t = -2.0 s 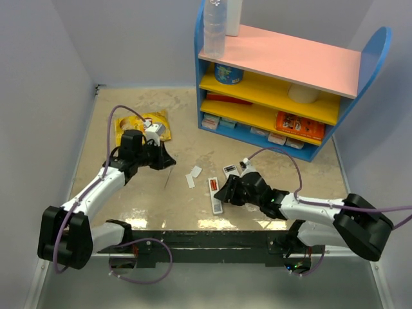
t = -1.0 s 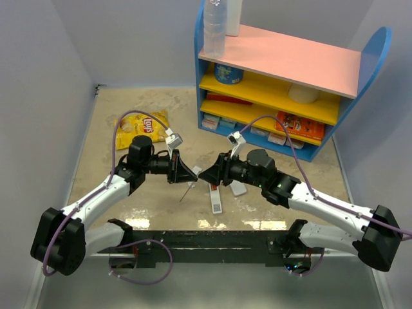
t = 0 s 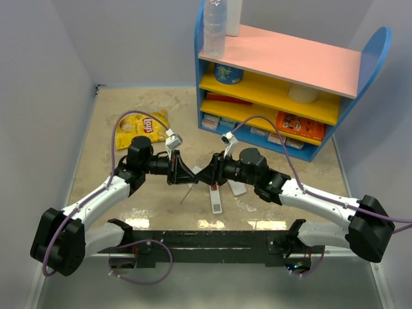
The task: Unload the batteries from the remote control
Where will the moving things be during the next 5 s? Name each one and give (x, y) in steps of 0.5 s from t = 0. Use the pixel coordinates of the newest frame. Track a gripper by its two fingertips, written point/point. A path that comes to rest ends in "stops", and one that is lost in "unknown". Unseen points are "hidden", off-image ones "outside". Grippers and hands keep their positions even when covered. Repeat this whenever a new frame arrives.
clear-handled screwdriver: (191, 189) (191, 189) (199, 184) (215, 174) (219, 172) (219, 173) (219, 173) (217, 174) (216, 173) stops
robot's left gripper: (198, 180)/(198, 180) (198, 180)/(198, 180) (194, 174)/(198, 181) (194, 172)/(201, 175) (202, 176)/(208, 178) (206, 179)/(211, 180) (207, 180)/(210, 181) stops
robot's right gripper: (195, 176)/(199, 174) (196, 175)/(198, 174) (204, 172)/(205, 172) (217, 165)/(219, 164) (218, 167)/(219, 166) (217, 168)/(218, 167) (217, 168)/(218, 167) (215, 168)/(217, 167) (213, 167)/(215, 166) (218, 168)/(220, 168) (216, 172)/(217, 171)

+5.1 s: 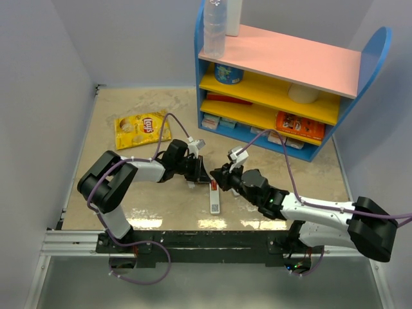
clear-handled screwdriver: (214, 175) (219, 176) (224, 179) (227, 182) (226, 182) (224, 182) (222, 182) stops
robot's left gripper: (210, 181)/(211, 181) (210, 181)/(211, 181) (211, 180)/(212, 180) (210, 182)/(211, 182) (207, 186)/(209, 187) (198, 178)/(200, 178) (193, 179)/(196, 179) (194, 180)/(197, 180) (196, 182)/(198, 182) stops
robot's right gripper: (211, 173)/(212, 172) (218, 173)/(219, 173) (227, 176)/(228, 176) (229, 179)/(231, 179) (229, 181)/(231, 181) (226, 179)/(227, 179) (222, 177)/(224, 176) stops

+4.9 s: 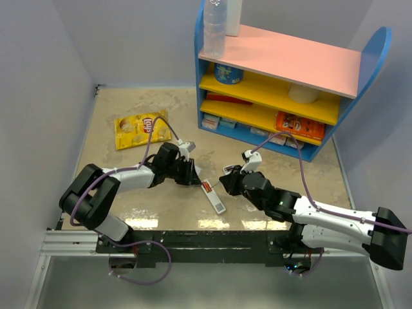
clear-handled screwdriver: (220, 182) (218, 182) (217, 179) (218, 179) (217, 179) (216, 179) (218, 178) (216, 179) (215, 178) (213, 176) (210, 176)
red battery: (205, 187) (206, 187) (206, 188) (205, 187) (207, 187) (207, 187) (207, 187) (206, 187) (200, 188) (191, 190) (188, 189)
robot's left gripper: (199, 182)/(201, 183) (201, 183)/(202, 183) (203, 181)/(204, 181) (202, 183)/(204, 183) (204, 183)/(206, 183) (201, 181)/(203, 182) (200, 185)/(201, 185) (200, 185)/(202, 185) (194, 177)/(196, 177) (190, 176)/(193, 176) (194, 178)/(196, 179)
robot's right gripper: (221, 178)/(223, 177) (219, 177)/(220, 177) (218, 175)/(220, 175) (219, 174)/(221, 174) (218, 175)/(220, 174) (218, 176)/(219, 175) (219, 175)/(220, 174) (218, 175)/(219, 174) (216, 176)/(218, 175) (213, 168)/(214, 167) (210, 170)/(212, 169)

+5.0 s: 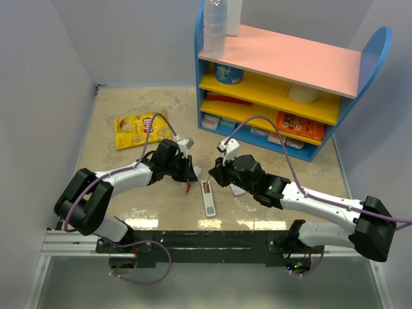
clear-handled screwdriver: (210, 176) (210, 179) (210, 180) (211, 178) (212, 176) (214, 176) (213, 176) (216, 179) (212, 180) (204, 182) (193, 191)
robot's left gripper: (195, 179)/(197, 179) (200, 181)/(202, 181) (201, 182)/(204, 183) (202, 182)/(204, 182) (202, 182)/(204, 183) (203, 182)/(205, 182) (205, 182)/(206, 182) (204, 184)/(206, 184) (198, 171)/(201, 171) (189, 176)/(193, 176) (188, 175)/(192, 175)
robot's right gripper: (210, 170)/(212, 169) (211, 174)/(212, 173) (210, 175)/(211, 174) (204, 171)/(205, 170) (209, 172)/(211, 171) (205, 169)/(206, 168) (214, 170)/(216, 170) (217, 172)/(218, 171) (212, 171)/(213, 170) (203, 172)/(204, 171) (194, 180)/(195, 179)

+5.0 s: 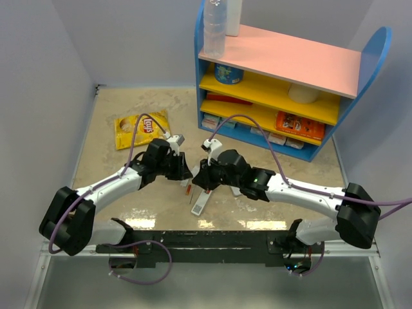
clear-handled screwdriver: (193, 191) (195, 194) (207, 197) (223, 196) (221, 194) (216, 193) (213, 190) (215, 181) (212, 179) (214, 185) (210, 190)
robot's left gripper: (188, 175)/(192, 175) (189, 175)/(192, 175) (189, 174)/(193, 174) (193, 178)/(197, 179) (192, 184)/(196, 185) (195, 184)/(199, 185) (196, 184)/(200, 185) (198, 187)/(202, 188) (201, 190)/(204, 191) stops
robot's right gripper: (194, 180)/(195, 179) (195, 185)/(197, 184) (206, 189)/(207, 188) (220, 184)/(222, 183) (221, 172)/(222, 171) (211, 178)/(213, 177) (211, 182)/(212, 181) (214, 176)/(215, 175) (209, 171)/(210, 170) (215, 179)/(216, 178) (211, 182)/(212, 181)

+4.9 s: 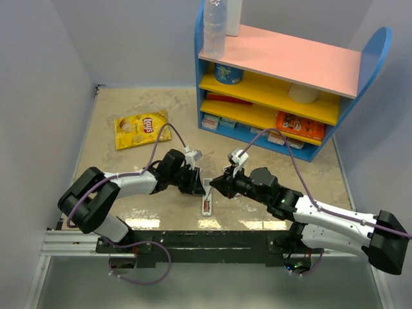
clear-handled screwdriver: (210, 189) (209, 192) (204, 194) (203, 197) (207, 192) (211, 187) (213, 181) (213, 179) (211, 179) stops
robot's left gripper: (202, 192)/(205, 193) (202, 192)/(205, 193) (202, 193)/(205, 194) (202, 193)/(205, 194) (202, 193)/(205, 194) (204, 169)/(209, 172) (210, 168)/(213, 178) (214, 181)/(214, 187) (214, 186)/(214, 186) stops
robot's right gripper: (211, 181)/(212, 180) (209, 184)/(210, 183) (201, 188)/(202, 186) (194, 188)/(195, 186) (208, 188)/(209, 187) (212, 178)/(213, 177) (221, 171)/(222, 170) (216, 170)/(217, 168) (220, 168)/(231, 163) (215, 162)/(228, 160) (218, 167)/(219, 167)

